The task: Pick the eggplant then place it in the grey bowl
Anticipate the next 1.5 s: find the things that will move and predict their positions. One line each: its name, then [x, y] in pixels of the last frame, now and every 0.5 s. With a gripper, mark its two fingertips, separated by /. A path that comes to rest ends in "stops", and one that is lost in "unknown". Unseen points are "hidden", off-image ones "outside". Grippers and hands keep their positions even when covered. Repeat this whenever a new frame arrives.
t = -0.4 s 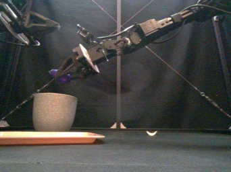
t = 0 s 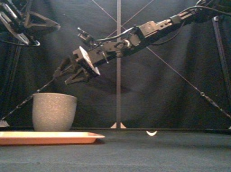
right gripper: [54, 77]/[65, 83] [94, 48]/[100, 57] [131, 22]/[129, 36] [165, 12]/[158, 27]

